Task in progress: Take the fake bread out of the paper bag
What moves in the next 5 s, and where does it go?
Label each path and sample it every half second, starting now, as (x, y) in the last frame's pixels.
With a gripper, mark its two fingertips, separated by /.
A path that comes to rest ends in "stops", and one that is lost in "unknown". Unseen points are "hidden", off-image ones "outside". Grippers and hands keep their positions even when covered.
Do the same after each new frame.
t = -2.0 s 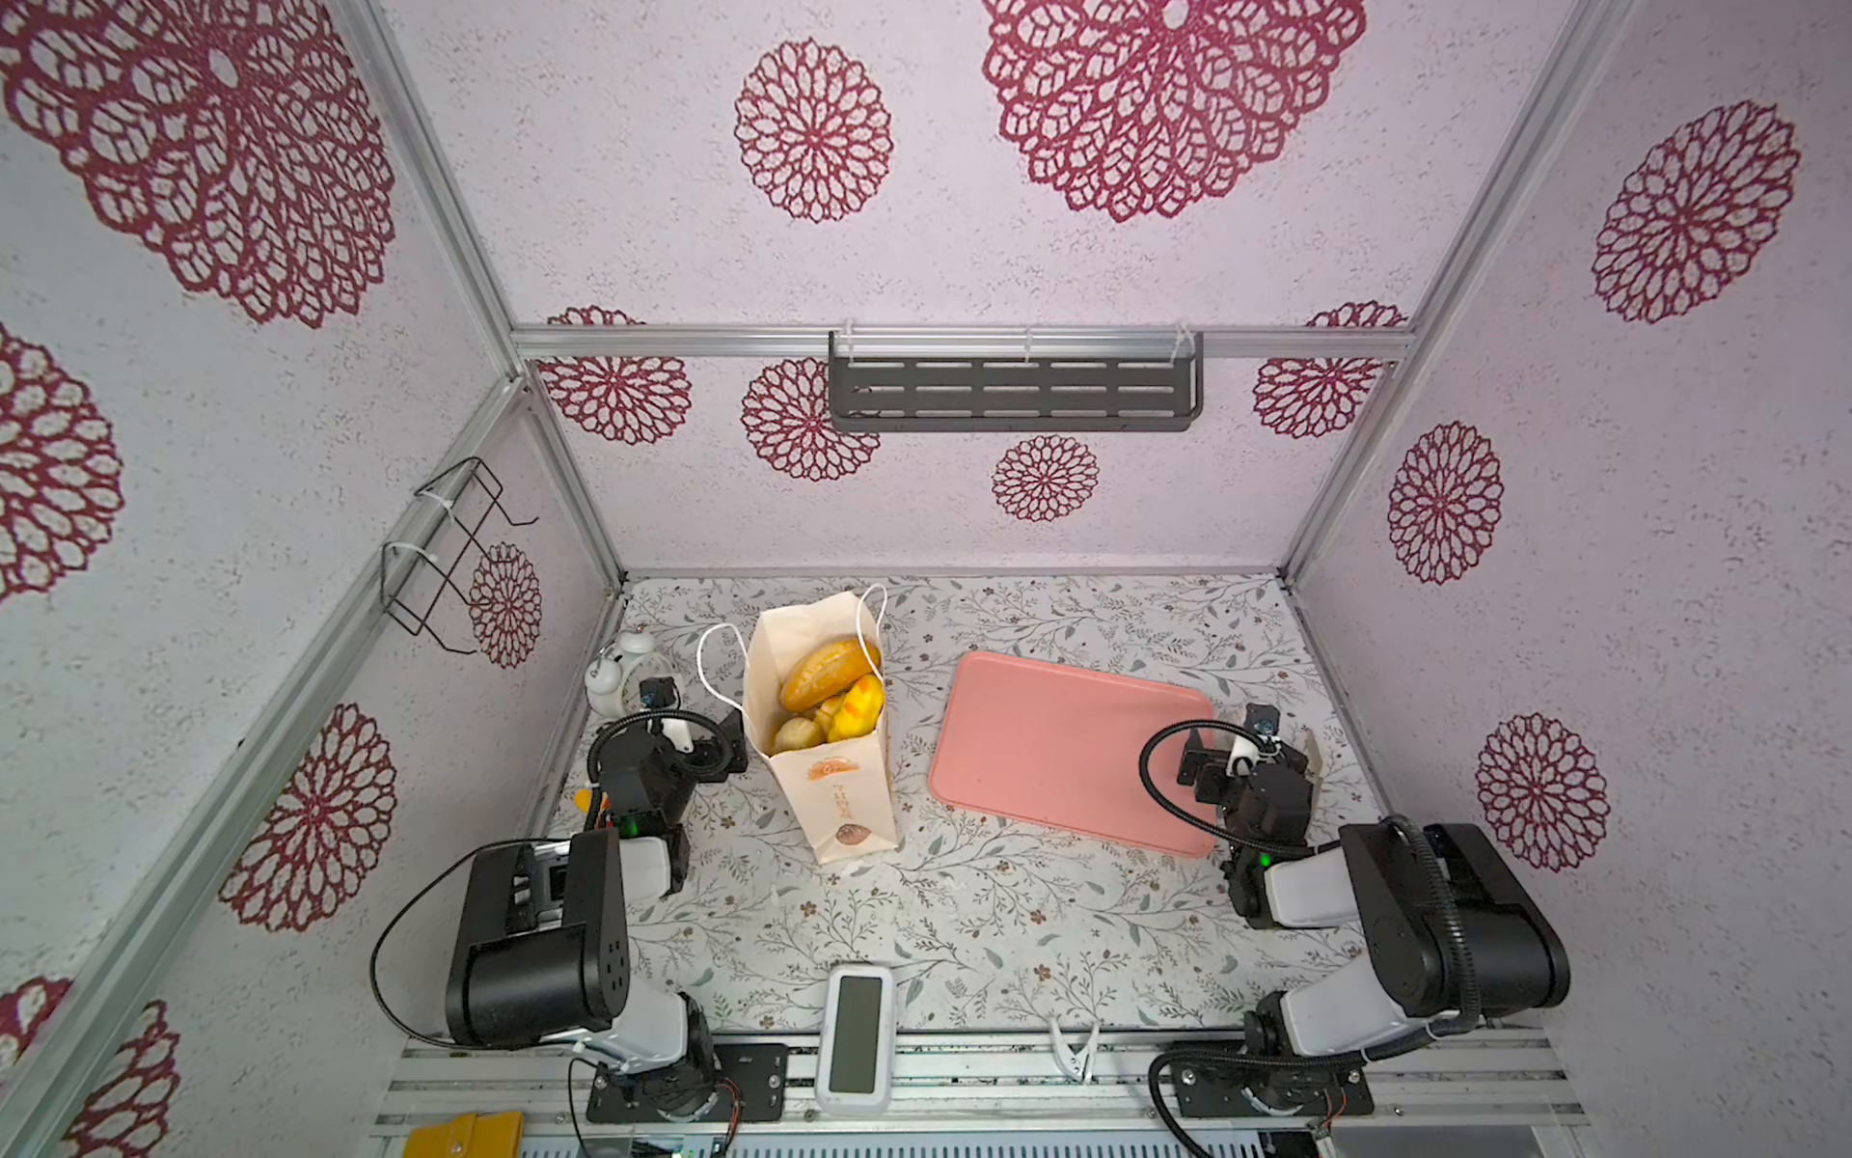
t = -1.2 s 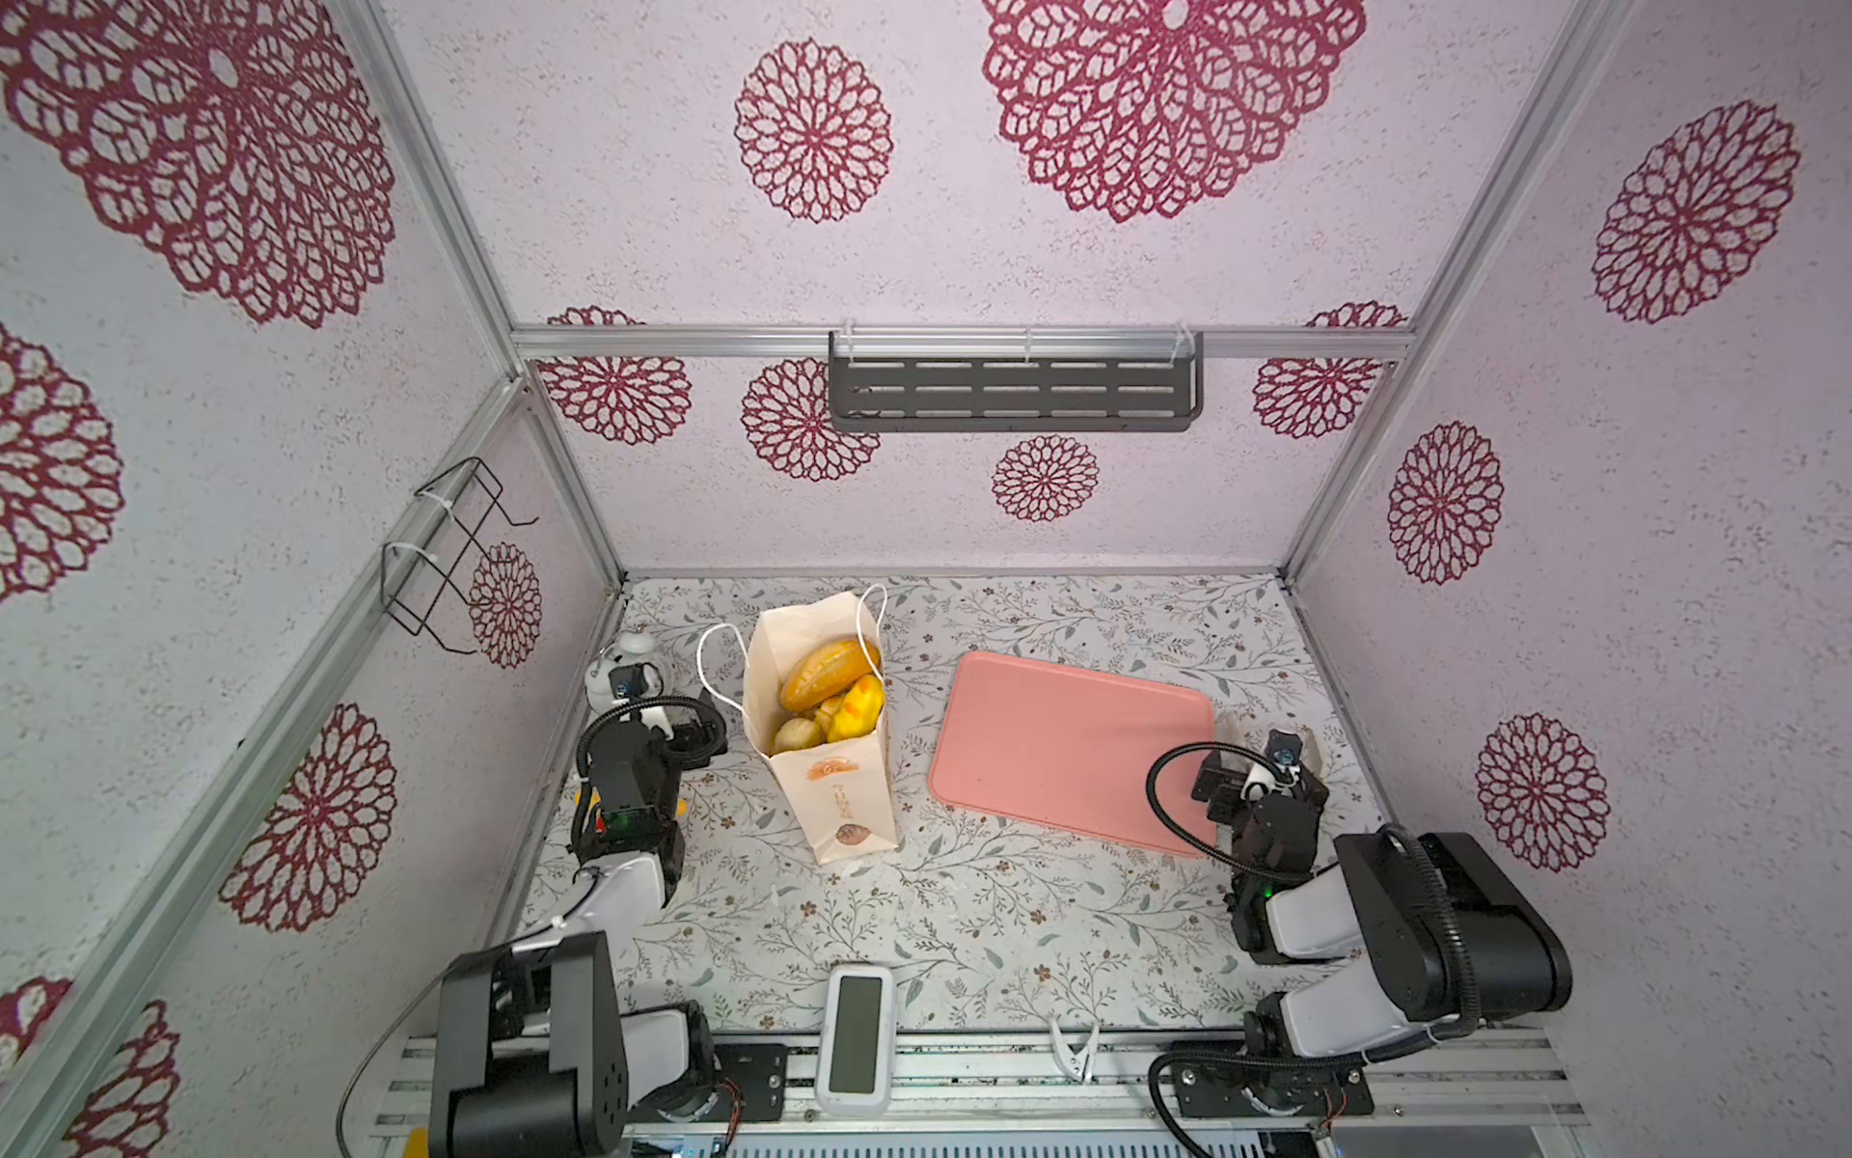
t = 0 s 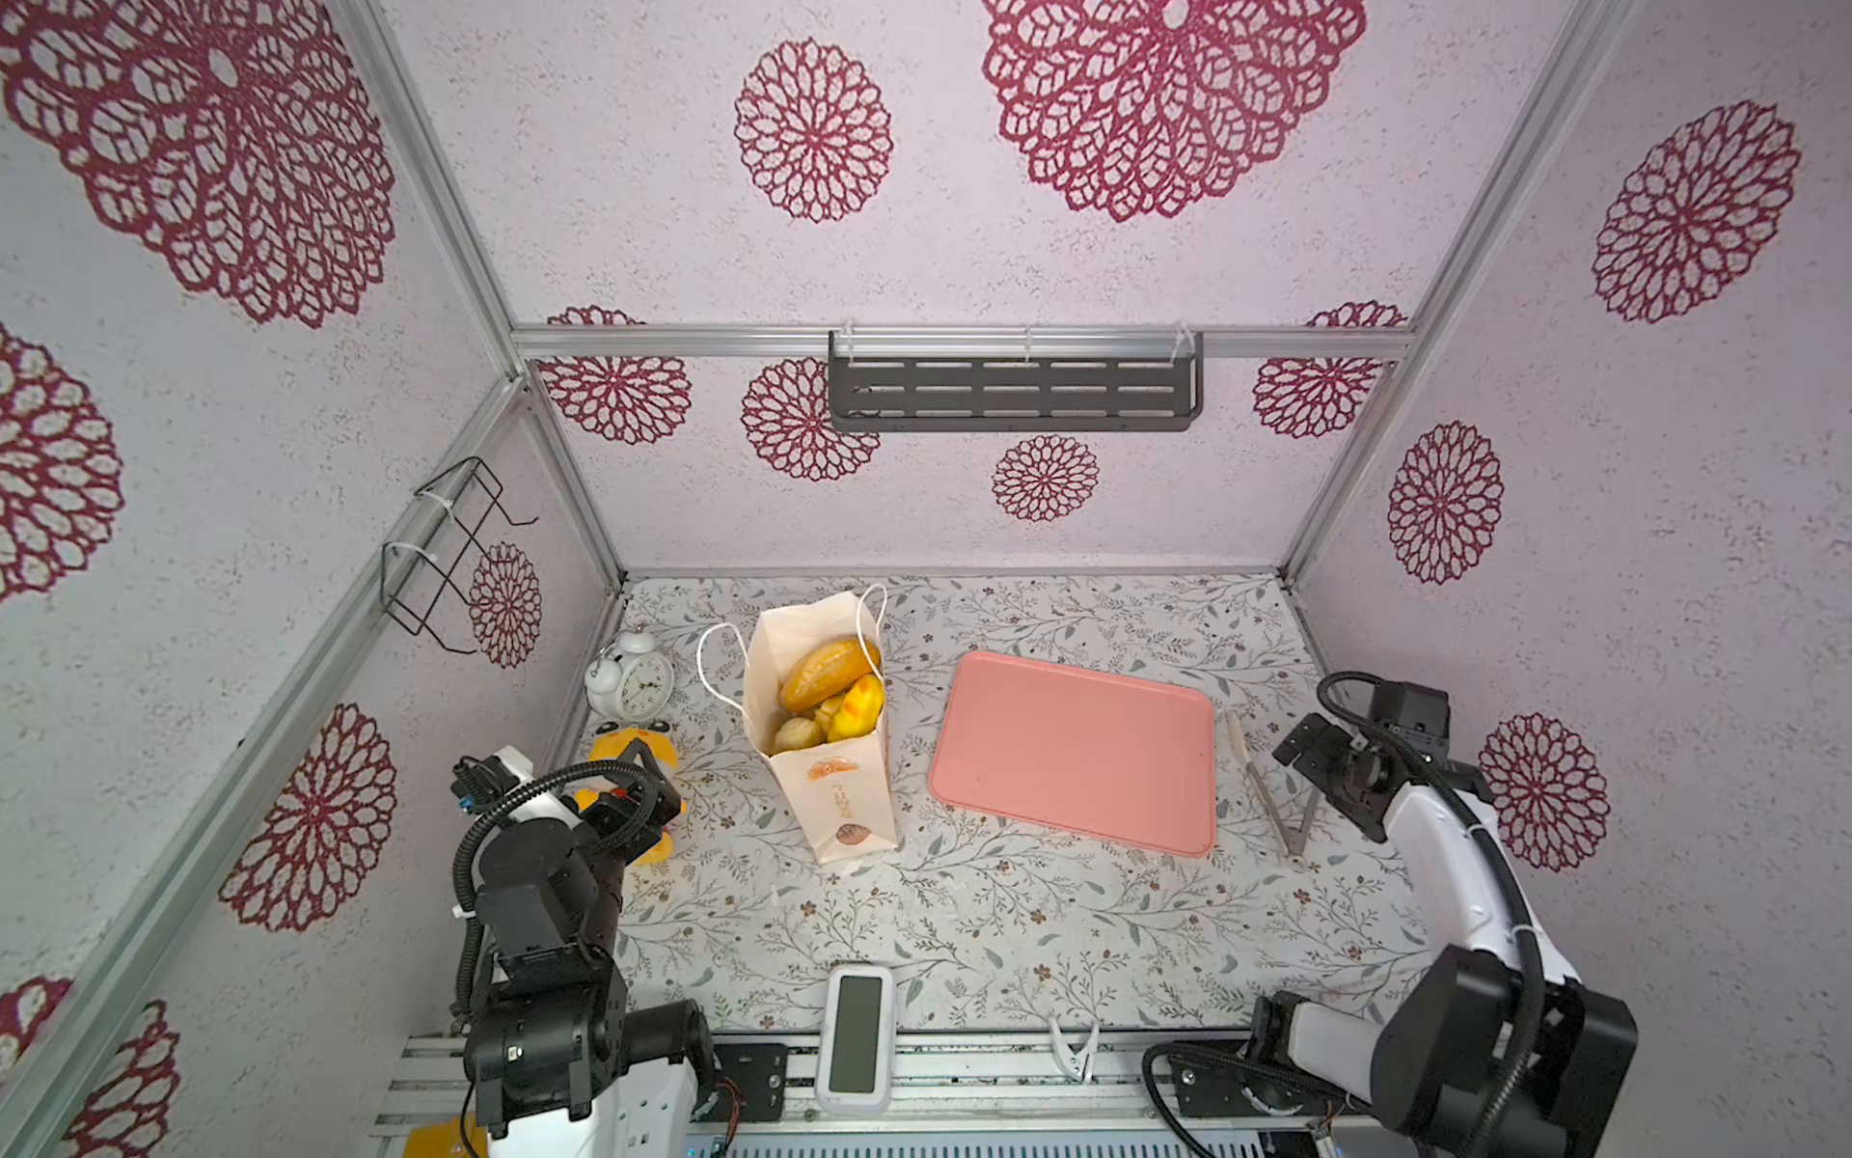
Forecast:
white-tipped tongs: (1273, 787) (1273, 787) (1273, 787) (1273, 787) (1273, 787) (1273, 785) (1273, 785) (1273, 785) (1276, 783) (1292, 776) (1314, 692)
robot's left gripper: (574, 798)/(641, 745) (614, 796)/(683, 756) (632, 795)/(702, 762) (634, 791)/(704, 759) (634, 791)/(704, 759) (639, 790)/(709, 759) (641, 789)/(711, 759) (642, 789)/(712, 758) (643, 789)/(713, 758) (645, 790)/(715, 759) (659, 790)/(727, 760)
robot's right gripper: (1289, 748)/(1354, 802) (1278, 787)/(1349, 833) (1263, 806)/(1332, 854) (1248, 815)/(1311, 858) (1236, 781)/(1294, 814) (1240, 786)/(1302, 817) (1245, 780)/(1305, 810) (1241, 785)/(1299, 813) (1244, 792)/(1295, 814) (1270, 787)/(1298, 798) (1287, 698)/(1320, 712)

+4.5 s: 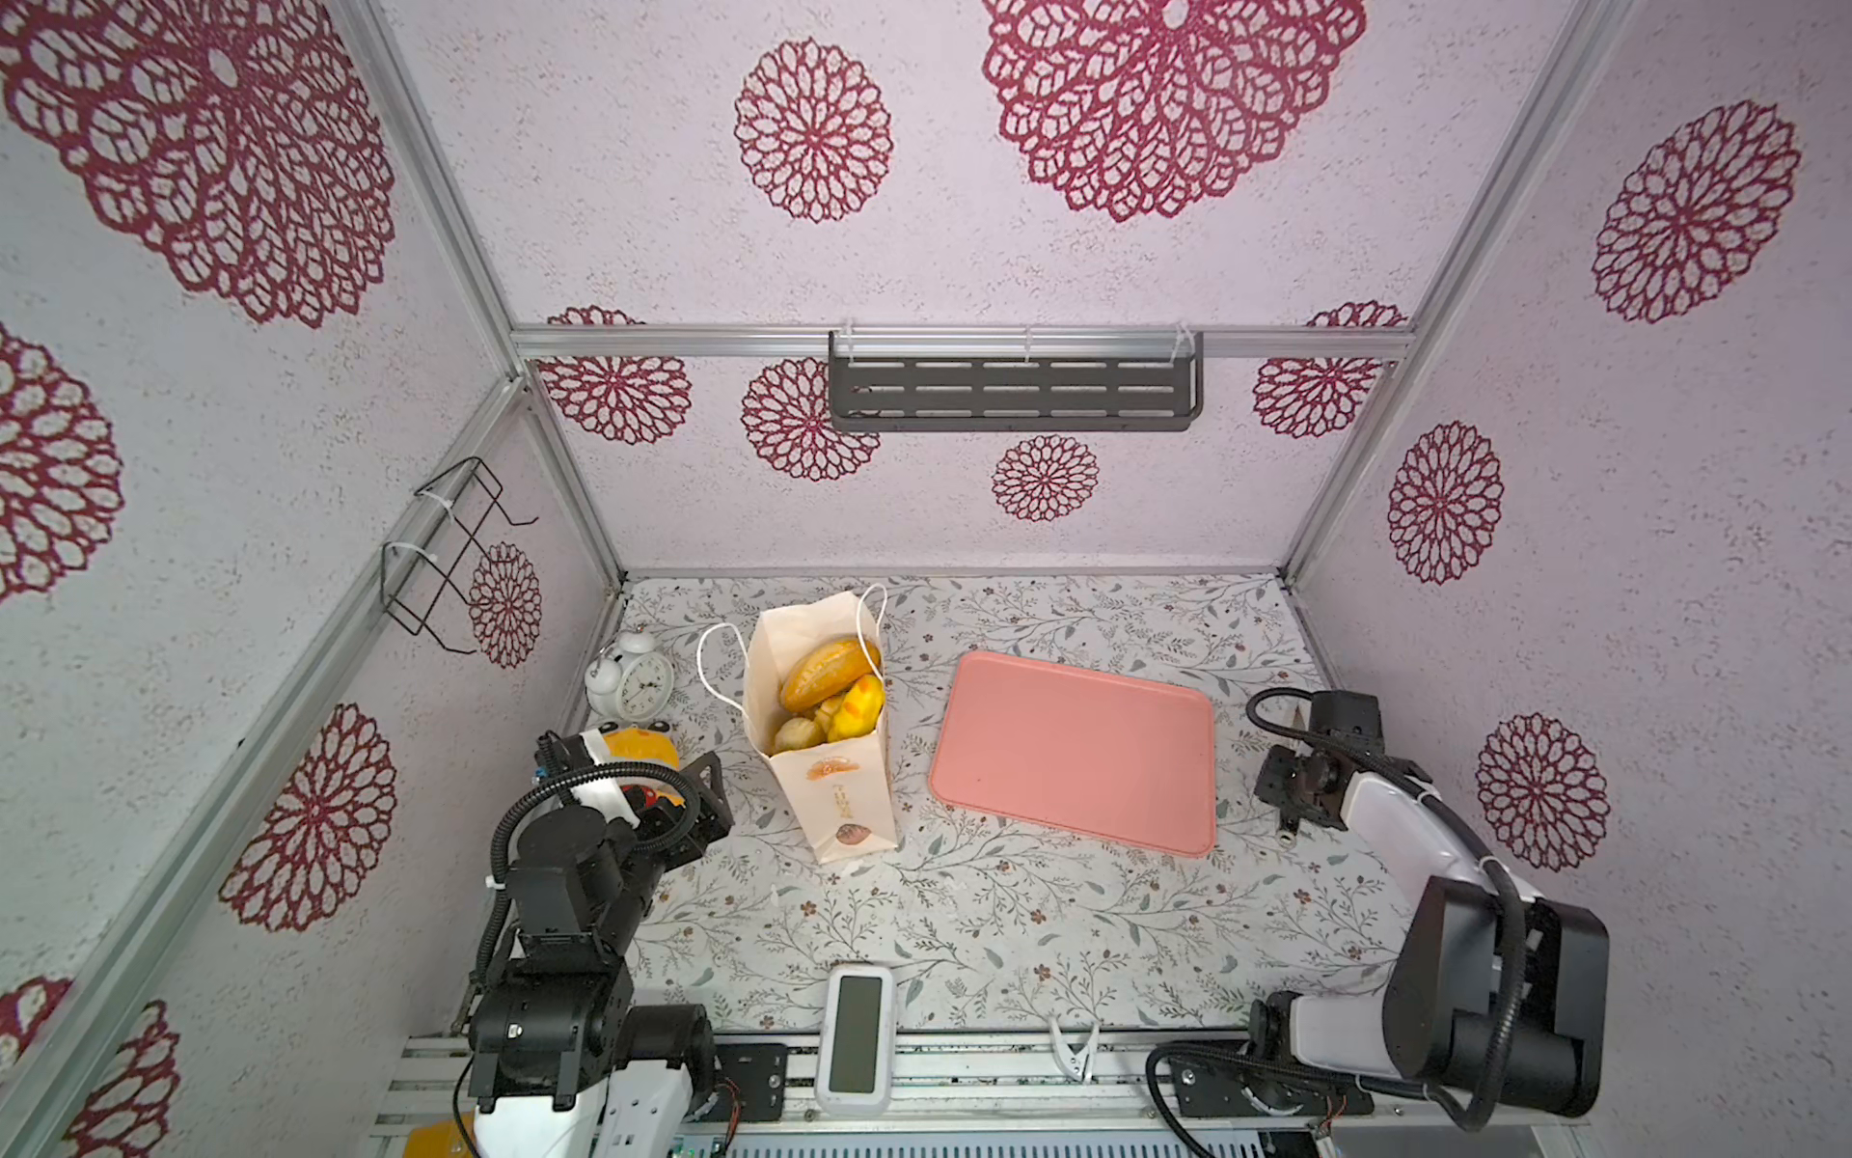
white-tipped tongs: (1293, 776) (1309, 683) (1227, 588) (1125, 563) (1025, 594) (918, 643) (937, 644) (964, 660) (964, 665) (970, 670) (990, 680)
robot's left gripper: (646, 790)/(715, 758) (661, 790)/(730, 760) (680, 769)/(747, 735) (694, 779)/(765, 742) (669, 791)/(739, 745) (670, 795)/(731, 739) (695, 740)/(756, 697) (719, 727)/(759, 702) (743, 716)/(754, 709) (749, 709)/(749, 709) (730, 658)/(730, 658)
robot's right gripper: (1273, 785)/(1300, 796) (1285, 689)/(1317, 704) (1205, 608)/(1232, 622) (1115, 584)/(1140, 593) (1019, 623)/(1039, 627) (916, 678)/(937, 677) (936, 677)/(956, 676) (957, 690)/(979, 688) (955, 695)/(978, 693) (960, 696)/(984, 695) (978, 712)/(1004, 708)

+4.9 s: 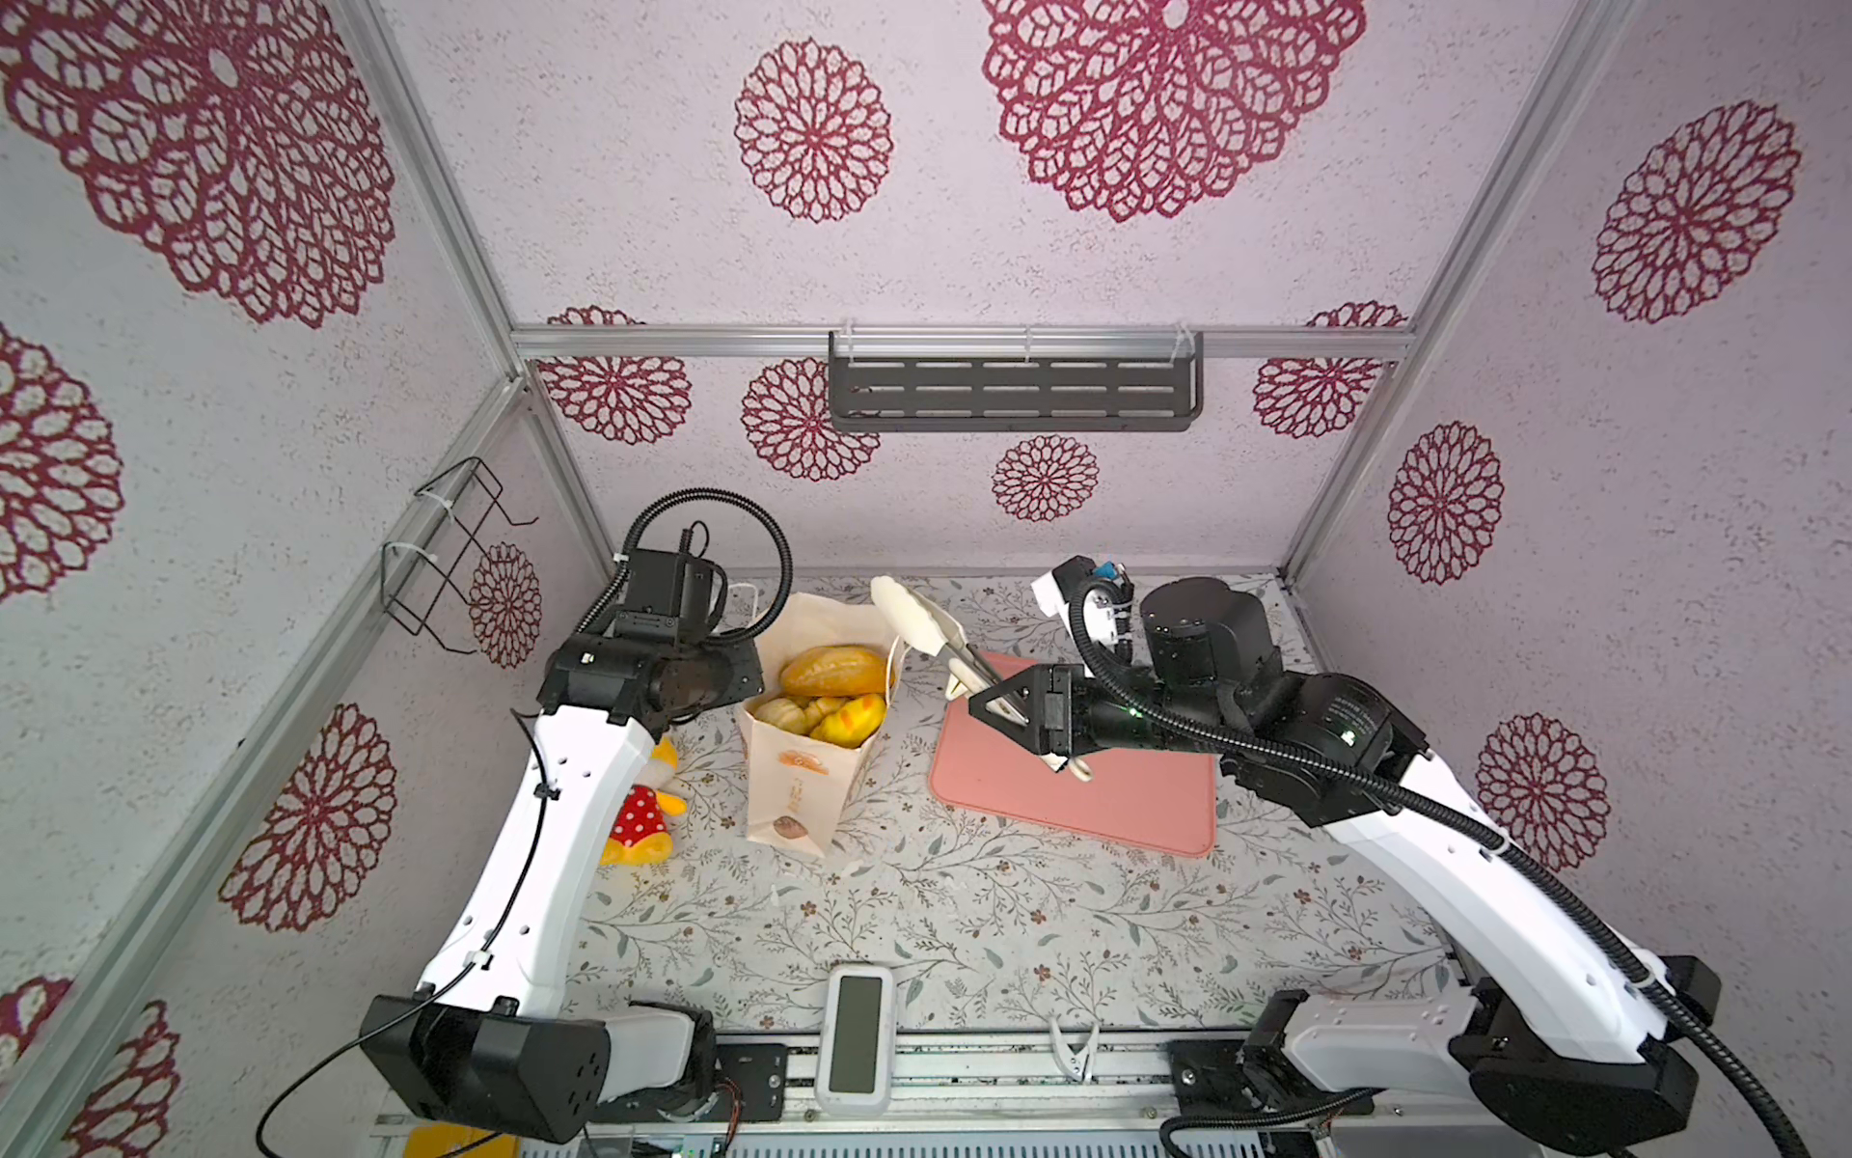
paper bag: (813, 718) (802, 712) (813, 712) (758, 695) (819, 703) (828, 724) stops
white-tipped tongs: (978, 677) (1024, 686) (1039, 732) (1045, 735) (1045, 741) (1004, 758) (969, 773) (967, 741) (952, 744) stops
long golden bread loaf: (833, 672) (828, 677) (845, 680) (805, 680) (862, 686) (874, 701) stops
yellow ridged bread: (848, 721) (830, 730) (848, 741) (790, 732) (860, 735) (862, 758) stops
orange croissant: (819, 709) (802, 706) (822, 712) (767, 698) (828, 703) (839, 721) stops
round pale bun: (778, 712) (761, 701) (787, 703) (732, 666) hidden hidden hidden hidden hidden hidden hidden
robot's left gripper: (735, 672)/(735, 672) (737, 650)/(737, 650) (768, 660)/(768, 660) (701, 604)/(701, 604) (778, 640)/(778, 640) (806, 668)/(806, 668) stops
robot's right gripper: (969, 706)/(994, 704) (1023, 720)/(1053, 705) (1038, 765)/(1068, 746) (1043, 769)/(1072, 750) (1039, 774)/(1068, 755) (1004, 792)/(1042, 767) (974, 800)/(1016, 768) (974, 759)/(1016, 731) (957, 768)/(995, 742) (964, 757)/(987, 741) (962, 753)/(978, 741)

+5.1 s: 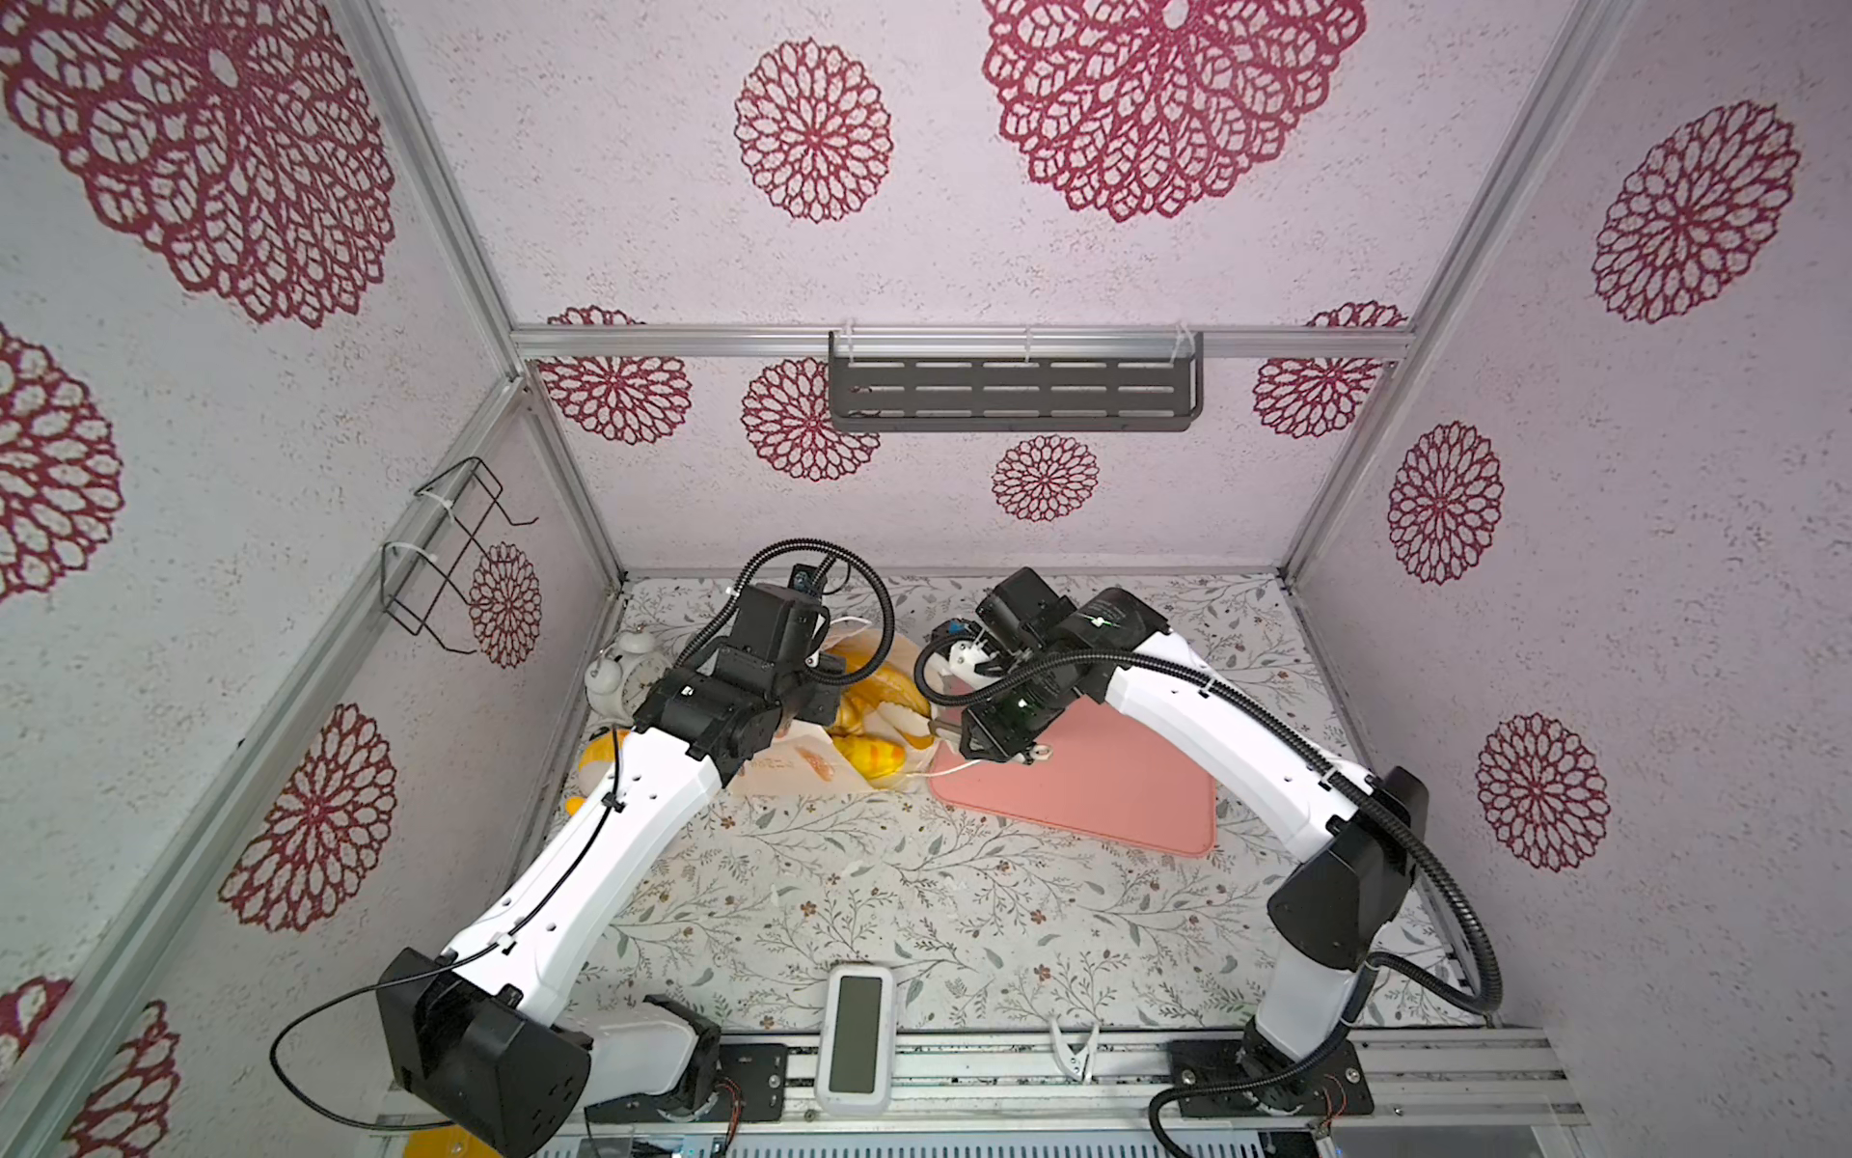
white-tipped tongs: (949, 730) (999, 741) (1065, 783) (1092, 777) (1120, 771) (1112, 780) (1116, 808) (1111, 811) (1105, 808) (1105, 799) (1089, 734)
long golden bread loaf: (885, 698) (915, 693) (970, 719) (1032, 712) (1093, 705) (1092, 714) (1097, 747) (1077, 747) (1065, 753) stops
robot's right gripper: (966, 752)/(981, 740) (1004, 763)/(1019, 752) (1076, 821)/(1092, 810) (1131, 804)/(1151, 799) (1120, 793)/(1140, 794) (1097, 794)/(1116, 797) (1105, 835)/(1123, 838) (1103, 842)/(1134, 847) (1102, 837)/(1140, 843) (1100, 830)/(1139, 836) (1081, 754)/(1112, 756)

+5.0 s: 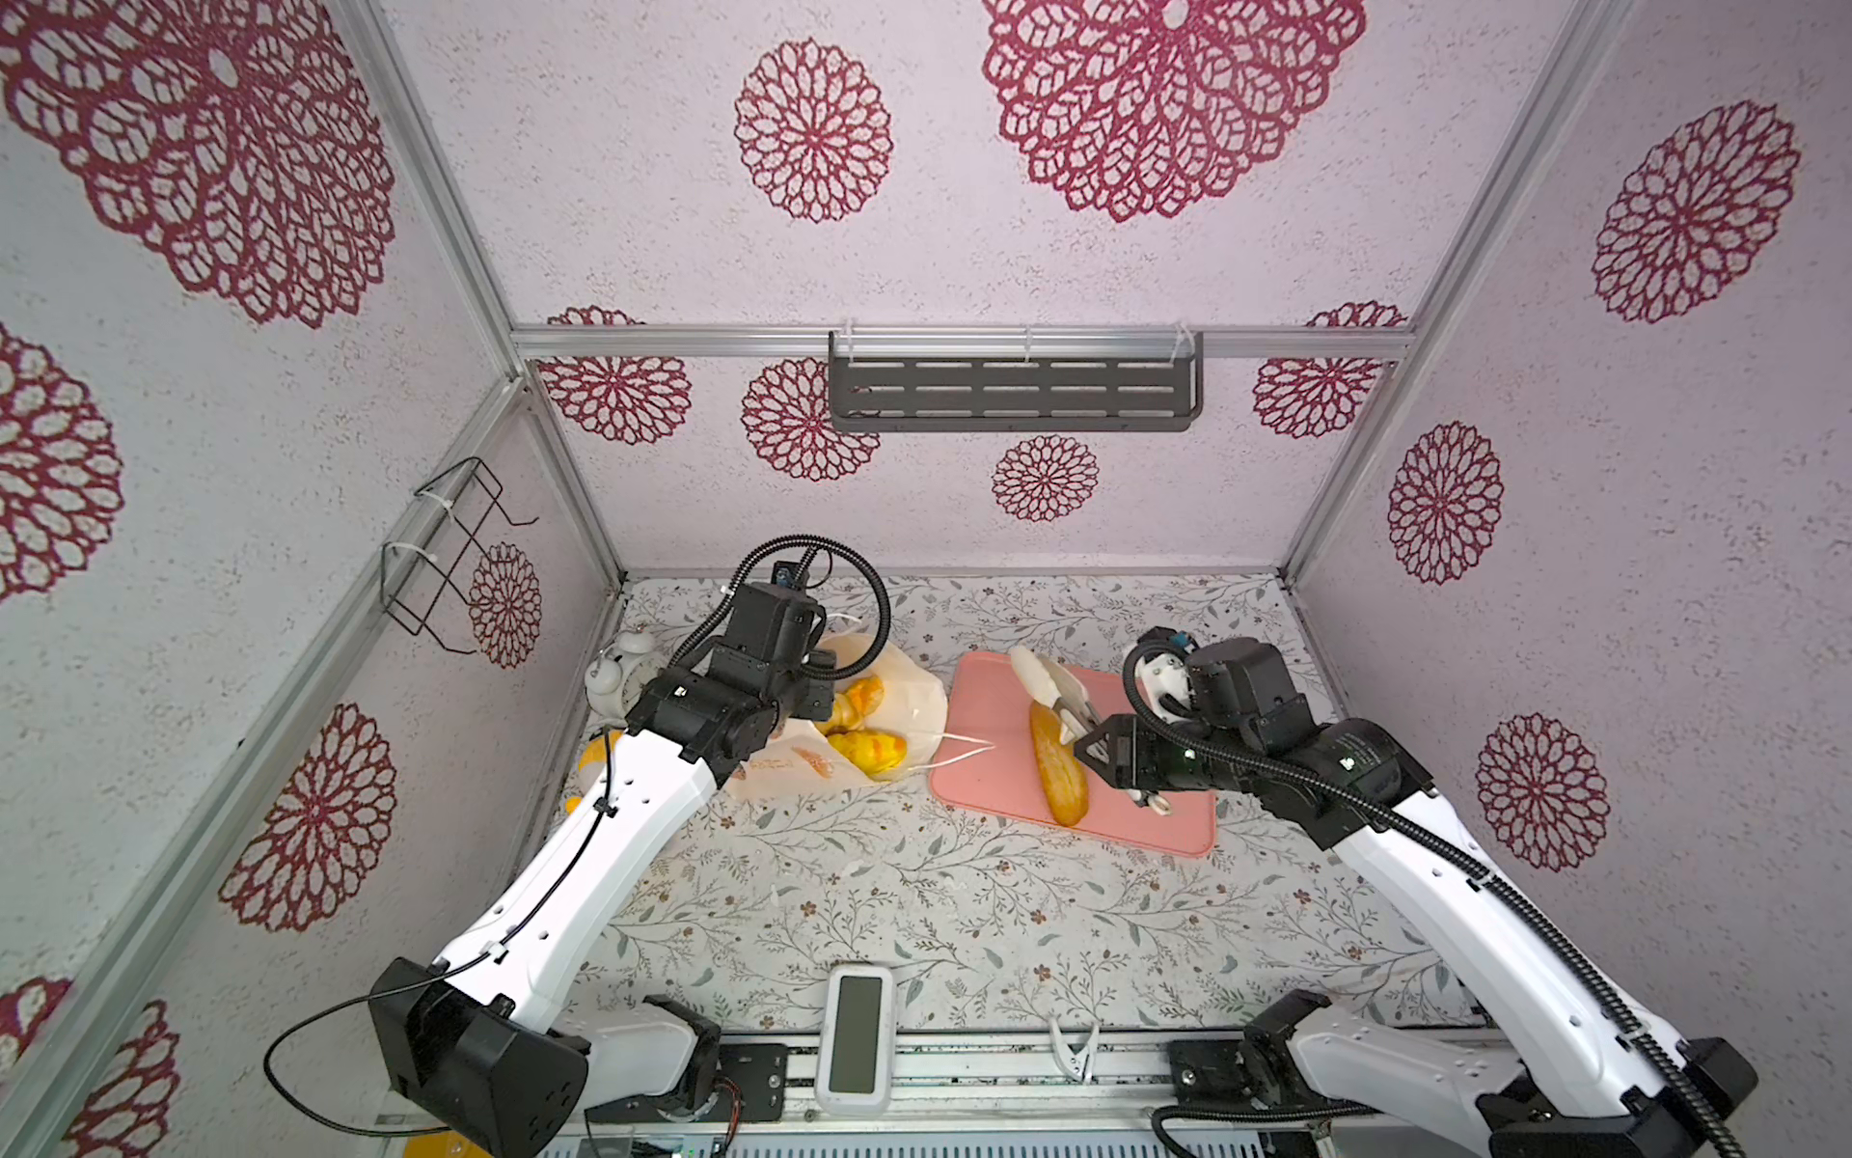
paper bag: (830, 724) (833, 730) (848, 758) (848, 761) (848, 761) (848, 761) (848, 758) (845, 749) (842, 739) stops
white-tipped tongs: (1088, 730) (998, 756) (987, 799) (974, 799) (948, 801) (926, 790) (929, 780) (973, 752) (1025, 747) (1082, 738) (1186, 723)
yellow ridged bread: (868, 750) (877, 758) (880, 790) (883, 796) (889, 790) (891, 789) (889, 772) (906, 718) (960, 676) (1022, 634) (1173, 621)
orange croissant: (854, 703) (860, 709) (874, 735) (880, 738) (880, 738) (880, 741) (879, 739) (865, 746) (864, 733) stops
robot's left gripper: (801, 666)/(801, 666) (824, 680)/(824, 680) (848, 721)/(848, 721) (856, 729)/(856, 729) (855, 728)/(855, 728) (856, 728)/(856, 728) (854, 727)/(854, 727) (844, 712)/(844, 712) (819, 690)/(819, 690) (811, 672)/(811, 672) (806, 679)/(806, 679)
robot's right gripper: (1074, 751)/(1104, 753) (994, 782)/(1021, 777) (1001, 830)/(1025, 811) (1000, 824)/(1025, 799) (993, 834)/(1013, 793) (976, 825)/(991, 785) (986, 809)/(995, 788) (992, 783)/(1000, 766) (1014, 793)/(1025, 777) (1084, 773)/(1101, 762) (1181, 747)/(1202, 747)

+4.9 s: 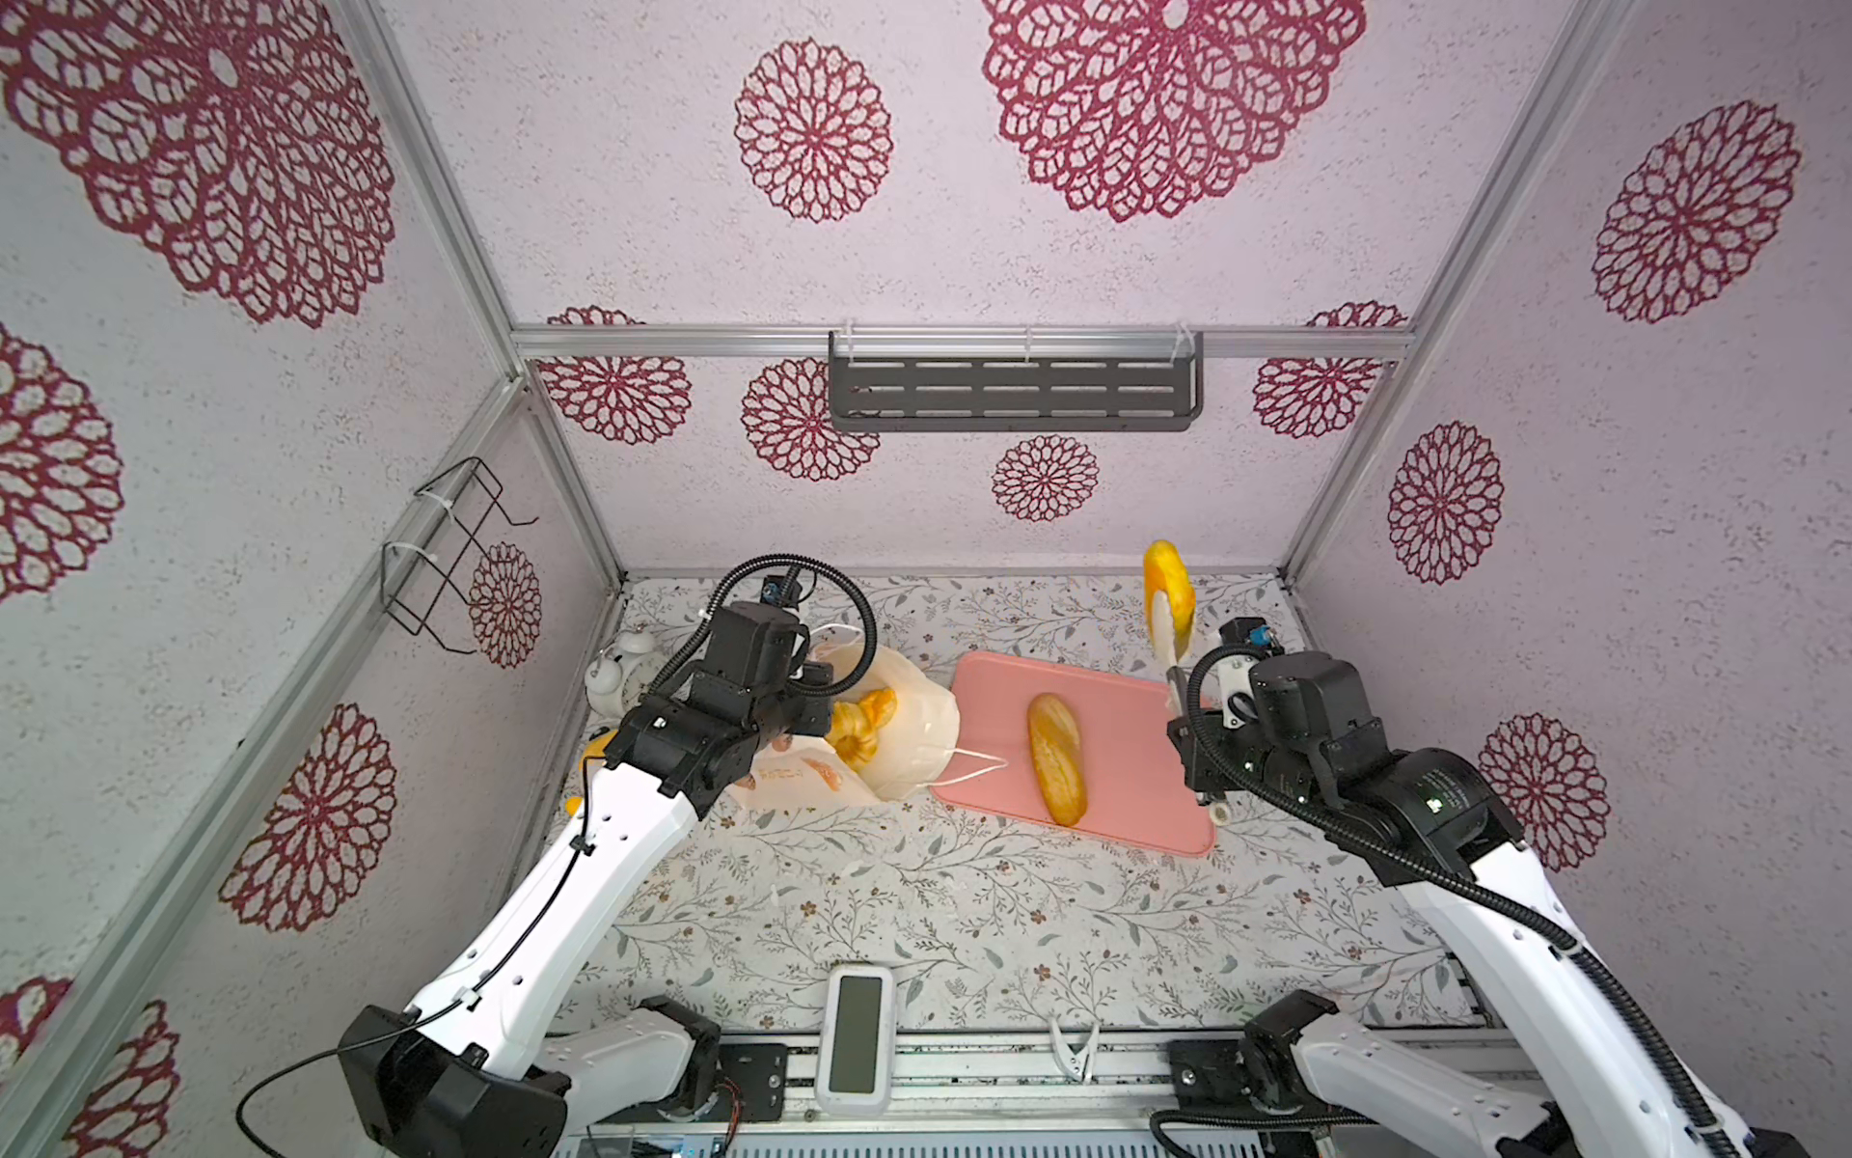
white-tipped tongs: (1184, 703) (1195, 797) (1193, 816) (1184, 818) (1176, 816) (1180, 786) (1141, 732) (1044, 748) (969, 777) (954, 811) (949, 805)
yellow ridged bread: (1169, 596) (1186, 714) (1184, 739) (1163, 751) (1147, 760) (1146, 766) (1151, 770) hidden hidden (1157, 761) (1157, 761)
robot's left gripper: (808, 676)/(808, 676) (807, 678)/(807, 678) (808, 678)/(808, 678) (812, 679)/(812, 679) (813, 680)/(813, 680) (813, 680)/(813, 680) (814, 680)/(814, 680) (829, 693)/(829, 693) (834, 706)/(834, 706) stops
robot's right gripper: (1168, 730)/(1189, 729) (1176, 825)/(1196, 828) (1174, 835)/(1192, 841) (1164, 835)/(1195, 844) (1163, 838)/(1200, 849) (1167, 810)/(1204, 821) (1134, 753)/(1163, 760) (1014, 768)/(1038, 766) (964, 814)/(992, 816) (950, 850)/(973, 846) (950, 832)/(981, 829)

